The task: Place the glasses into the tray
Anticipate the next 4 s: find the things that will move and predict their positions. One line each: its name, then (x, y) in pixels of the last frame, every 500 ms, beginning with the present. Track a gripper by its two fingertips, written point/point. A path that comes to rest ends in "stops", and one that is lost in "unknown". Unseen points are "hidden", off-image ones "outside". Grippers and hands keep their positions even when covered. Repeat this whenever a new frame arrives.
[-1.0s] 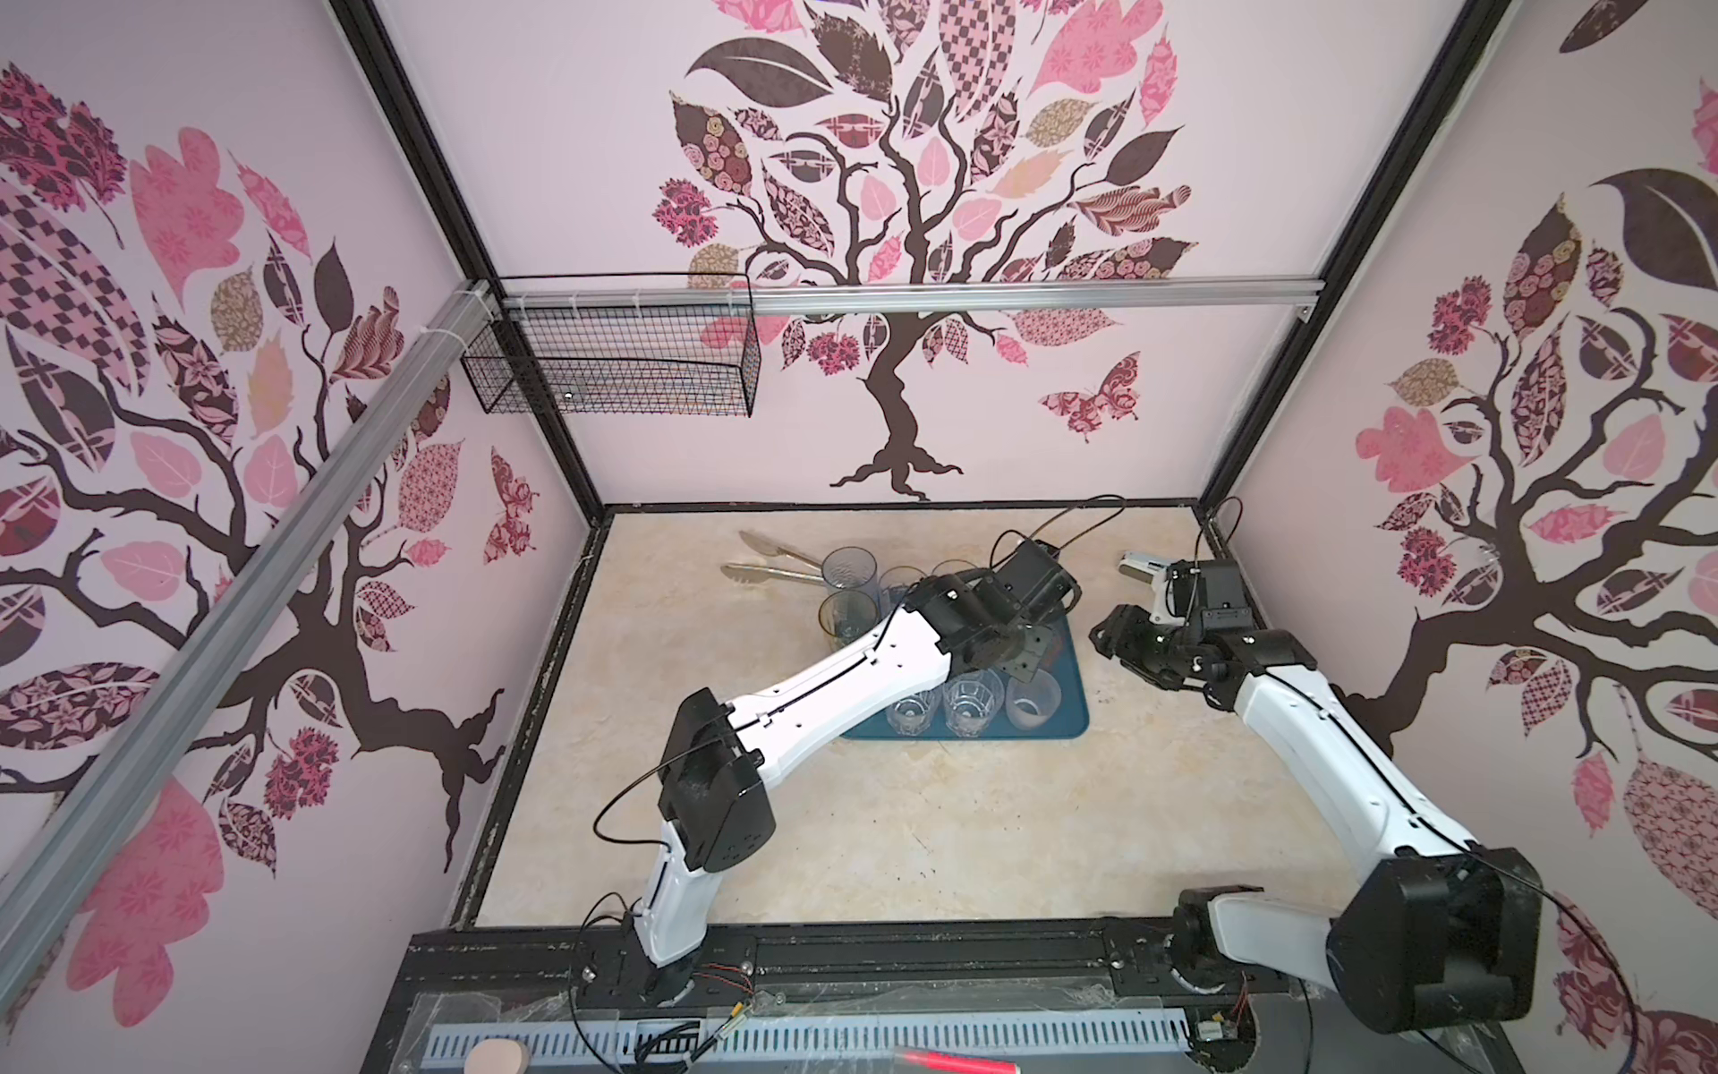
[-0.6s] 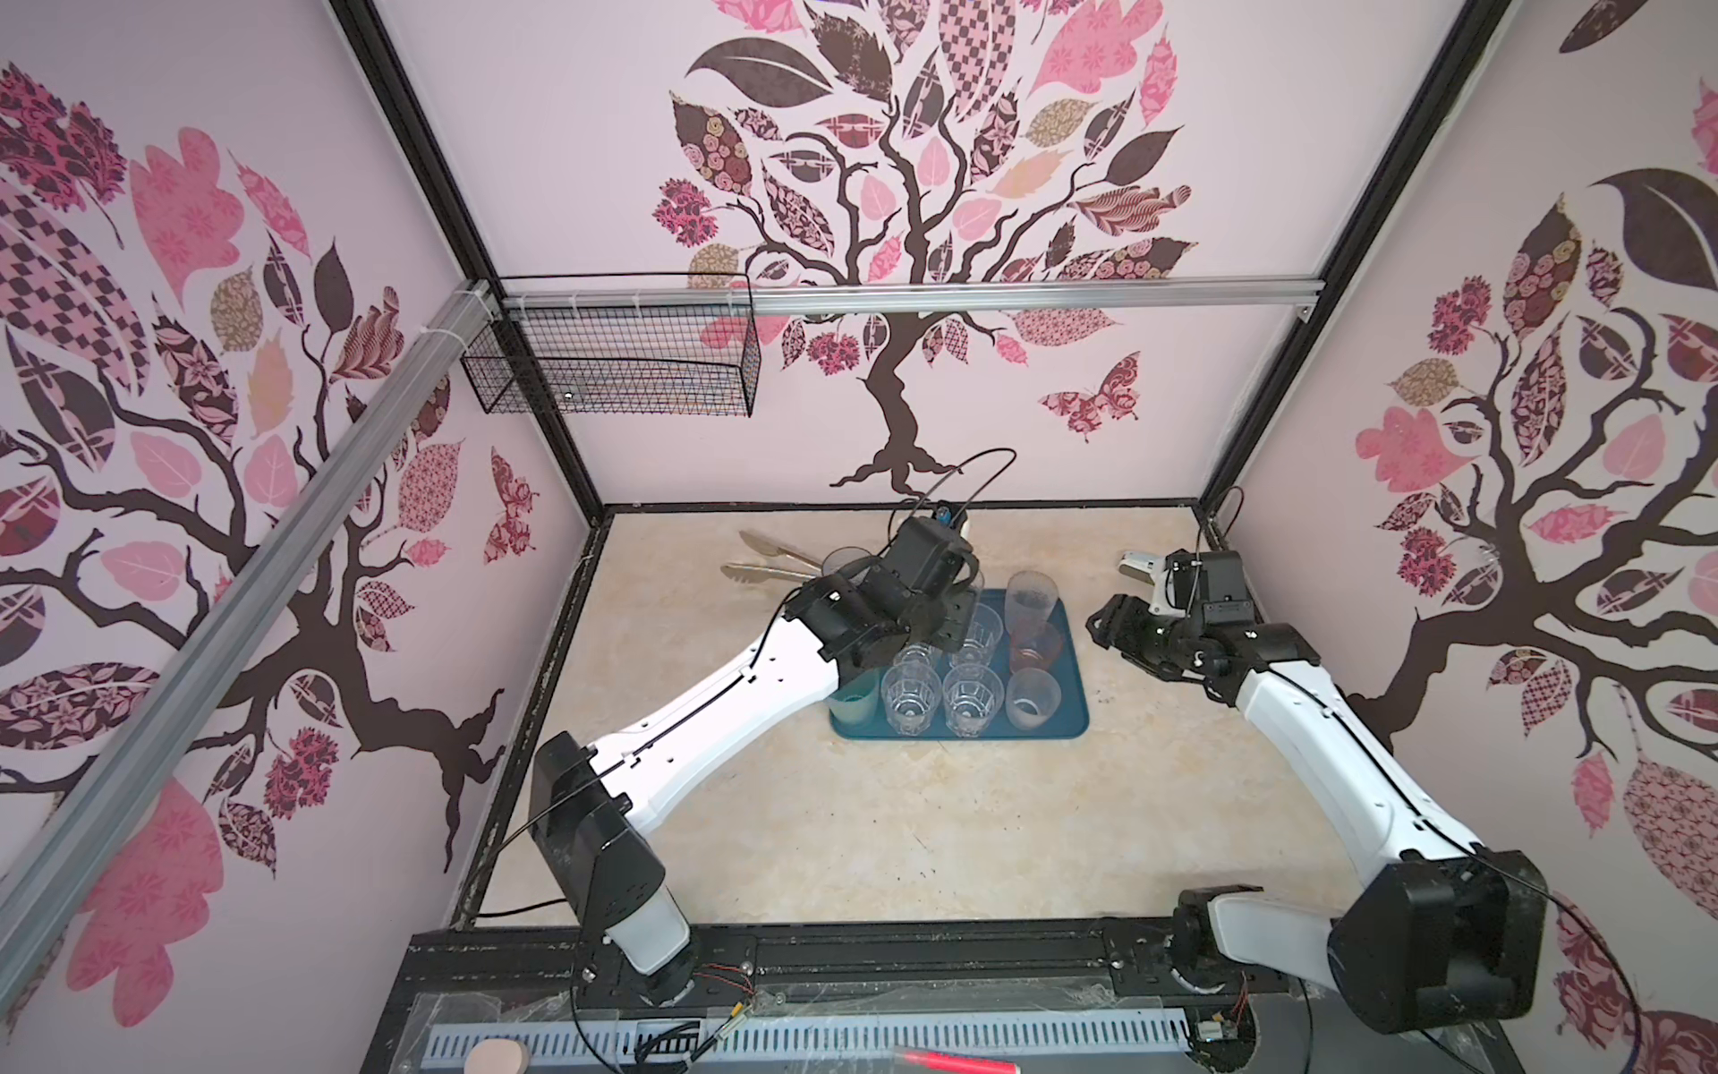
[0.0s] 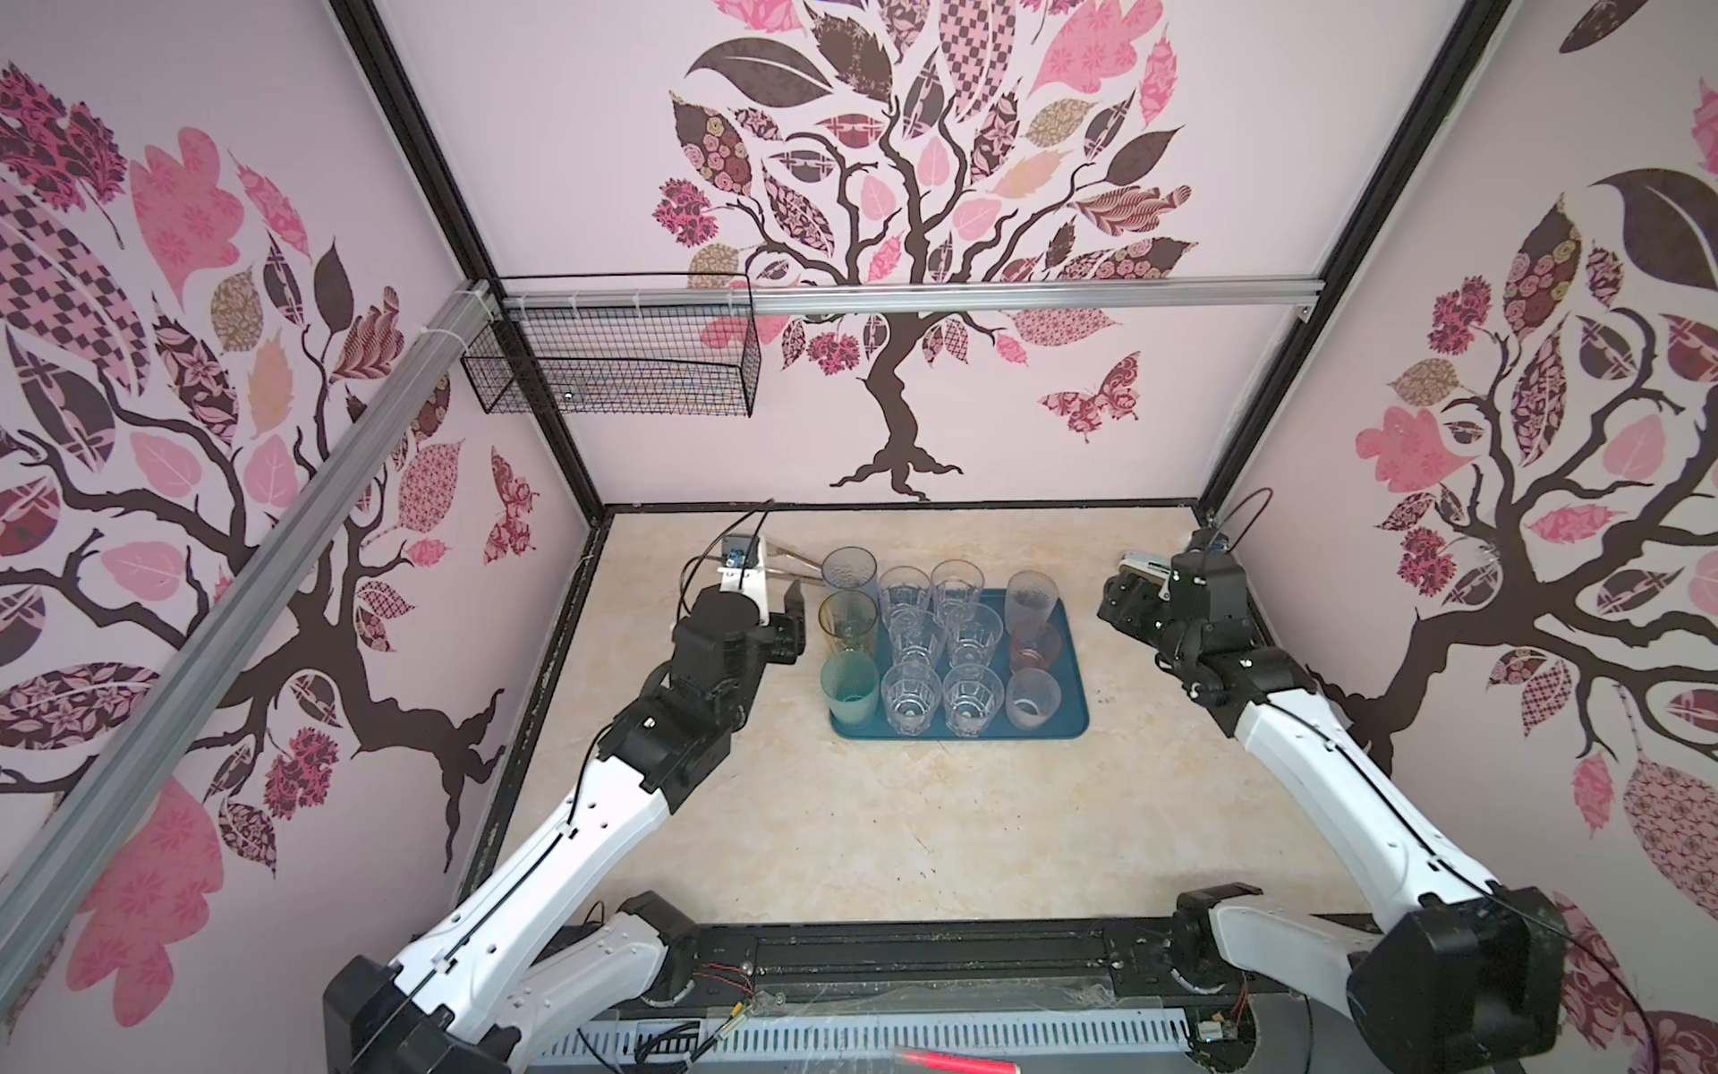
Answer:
robot's left gripper: (744, 580)/(797, 585) (630, 611)/(681, 595) (655, 622)/(704, 613) (659, 621)/(709, 614) (669, 647)/(717, 642) (664, 649)/(711, 643) stops
robot's right gripper: (1108, 583)/(1157, 606) (1150, 610)/(1209, 634) (1141, 626)/(1199, 645) (1124, 638)/(1185, 654) (1116, 631)/(1183, 647) stops

